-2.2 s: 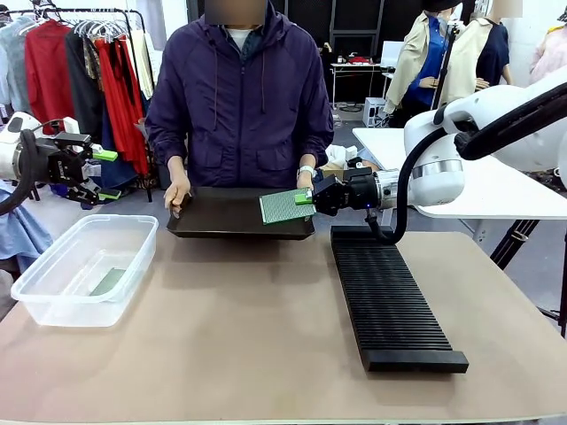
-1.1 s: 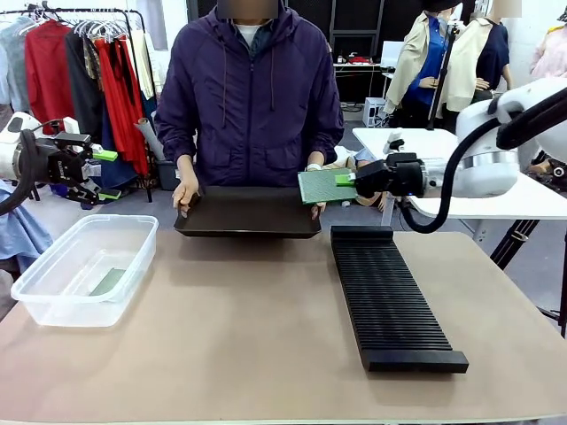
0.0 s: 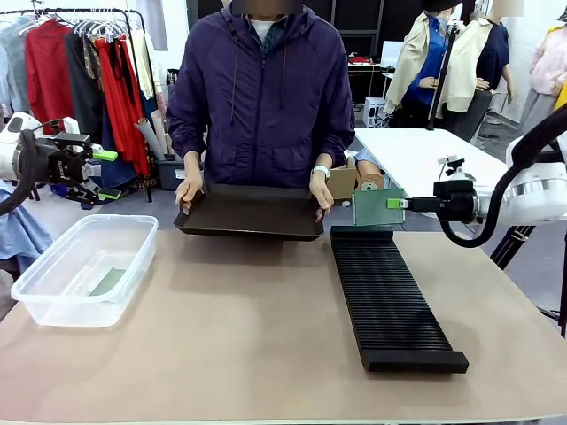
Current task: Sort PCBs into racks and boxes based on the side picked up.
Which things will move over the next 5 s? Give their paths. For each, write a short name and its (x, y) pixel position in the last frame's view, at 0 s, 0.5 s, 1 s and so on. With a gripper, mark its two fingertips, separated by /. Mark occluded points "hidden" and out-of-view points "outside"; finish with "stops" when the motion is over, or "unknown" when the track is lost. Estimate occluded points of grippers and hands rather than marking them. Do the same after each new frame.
green circuit board: (378, 207) (382, 225) (383, 234) (383, 241) (383, 248) (383, 249) (383, 251) (384, 252) (383, 253) stops
robot's right gripper: (386, 205)/(387, 205) (391, 222)/(391, 222) (392, 231)/(392, 231) (391, 237)/(392, 238) (391, 246)/(391, 247) (391, 249)/(391, 250) (391, 249)/(391, 250) (391, 250)/(391, 250) (390, 250)/(390, 251) stops

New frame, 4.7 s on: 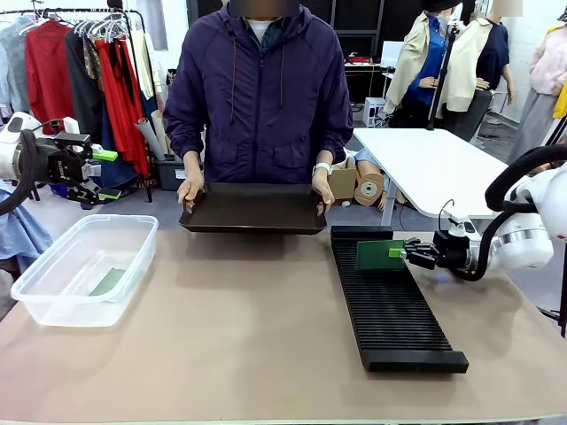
robot's right gripper: (387, 252)/(388, 252) (386, 253)/(386, 253) (385, 254)/(386, 254) (385, 253)/(386, 255) (384, 248)/(390, 258) (387, 245)/(396, 261) (387, 246)/(397, 262) (387, 246)/(397, 262) (387, 246)/(397, 262) (388, 234)/(398, 251) (388, 219)/(401, 234)

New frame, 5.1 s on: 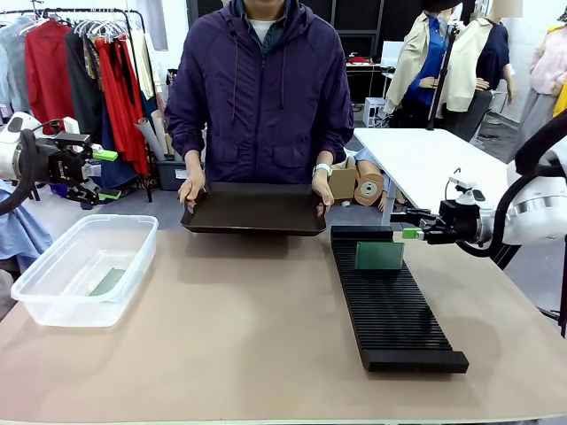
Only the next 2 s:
robot's right gripper: (389, 219)/(402, 232) (397, 216)/(411, 216) (403, 215)/(416, 197) (404, 205)/(416, 175) (407, 200)/(422, 165)

